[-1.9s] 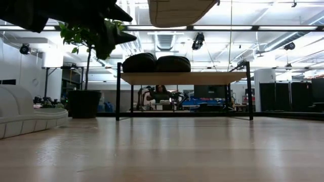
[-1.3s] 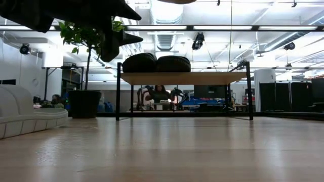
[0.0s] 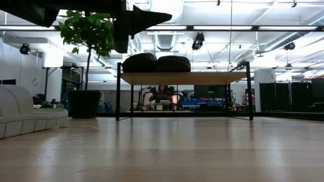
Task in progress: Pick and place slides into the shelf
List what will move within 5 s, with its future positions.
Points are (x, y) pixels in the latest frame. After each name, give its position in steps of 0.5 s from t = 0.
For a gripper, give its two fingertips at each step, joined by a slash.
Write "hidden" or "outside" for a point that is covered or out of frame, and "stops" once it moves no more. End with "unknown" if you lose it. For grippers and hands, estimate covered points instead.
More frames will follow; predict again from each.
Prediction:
robot's left gripper: outside/(172, 15) outside outside outside outside outside outside outside outside outside outside

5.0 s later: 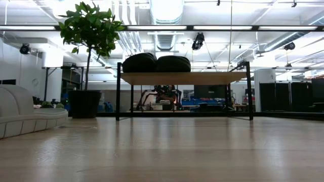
white slide sandal: hidden hidden hidden (215, 5) (205, 7) (192, 10) (183, 15) (186, 24) (193, 31) (199, 39) (200, 37)
robot's left gripper: outside outside outside outside (153, 2)/(153, 4) (151, 7)/(152, 9) (153, 6)/(154, 8) (155, 17)/(156, 19) (164, 22)/(165, 24) (169, 30)/(170, 32) (173, 23)/(173, 25)
robot's right gripper: outside outside outside outside outside outside outside outside outside (186, 6)/(190, 1) (189, 10)/(193, 5)

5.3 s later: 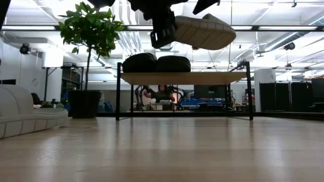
white slide sandal: (204, 32) (205, 32) (207, 31) (207, 31) (208, 30) (212, 37) (209, 35) (211, 30) (213, 29) (214, 33) (215, 36)
robot's left gripper: (174, 22)/(174, 24) (174, 21)/(175, 23) (175, 17)/(176, 19) (176, 16)/(177, 18) (176, 15)/(177, 17) (178, 23)/(179, 26) (178, 23)/(178, 25) (179, 19)/(180, 21) (181, 14)/(181, 16) stops
robot's right gripper: (195, 13)/(198, 8) (198, 18)/(202, 13) (203, 22)/(206, 17) (204, 21)/(206, 18) (205, 20)/(205, 20) (207, 3)/(207, 3) (205, 10)/(205, 10) (206, 16)/(208, 13) (205, 24)/(207, 19) (208, 24)/(210, 20) (215, 25)/(216, 24)

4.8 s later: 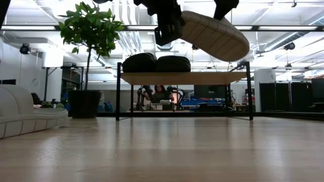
white slide sandal: (214, 35) (216, 36) (217, 34) (218, 35) (217, 37) (216, 35) (216, 29) stops
robot's left gripper: (180, 16)/(181, 18) (181, 15)/(181, 17) (181, 15)/(182, 17) (182, 13)/(182, 15) (181, 12)/(182, 15) (182, 13)/(182, 15) (182, 13)/(182, 15) (182, 13)/(182, 15) (185, 7)/(185, 9) stops
robot's right gripper: (215, 24)/(215, 22) (215, 27)/(217, 24) (216, 25)/(219, 25) (220, 29)/(223, 28) (219, 31)/(219, 31) (219, 29)/(219, 29) (214, 21)/(215, 21) (213, 25)/(214, 24) (212, 30)/(214, 29) (213, 33)/(214, 33) (214, 33)/(214, 33)

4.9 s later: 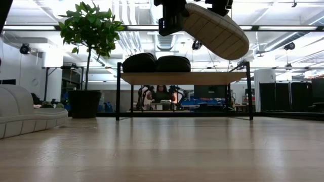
white slide sandal: (215, 30) (215, 28) (216, 26) (217, 24) (218, 22) (215, 18) (212, 13) (212, 21) (211, 26) (211, 40) (212, 45)
robot's left gripper: (185, 7)/(185, 9) (185, 5)/(185, 10) outside/(189, 11) outside/(192, 11) outside/(204, 0) outside outside outside outside stops
robot's right gripper: (214, 33)/(214, 33) (213, 30)/(213, 30) (213, 30)/(213, 30) (212, 29)/(212, 29) (212, 26)/(212, 26) (201, 14)/(201, 14) (200, 9)/(200, 9) (200, 20)/(200, 20) (198, 28)/(198, 28) (197, 40)/(197, 40) (199, 44)/(199, 44)

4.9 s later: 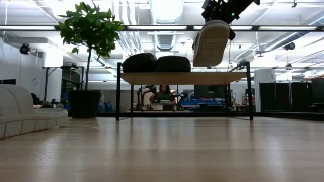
white slide sandal: (211, 43) (214, 50) (219, 57) (221, 57) (226, 60) (230, 65) stops
wooden shelf with black frame: (184, 83) (184, 83) (184, 83) (184, 83) (187, 83) (191, 83) stops
black slide sandal: (140, 63) (140, 63) (140, 63) (140, 63) (143, 63) (147, 64) stops
black slide sandal: (173, 64) (173, 64) (173, 64) (173, 64) (177, 64) (181, 65) stops
robot's right gripper: (198, 43)/(198, 43) (201, 48)/(201, 48) (207, 57)/(207, 57) (209, 57)/(209, 57) (213, 61)/(213, 61) (217, 65)/(217, 65) (219, 67)/(217, 65) (218, 66)/(216, 64) (213, 60)/(212, 59) (206, 60)/(205, 59) (203, 60)/(203, 60)

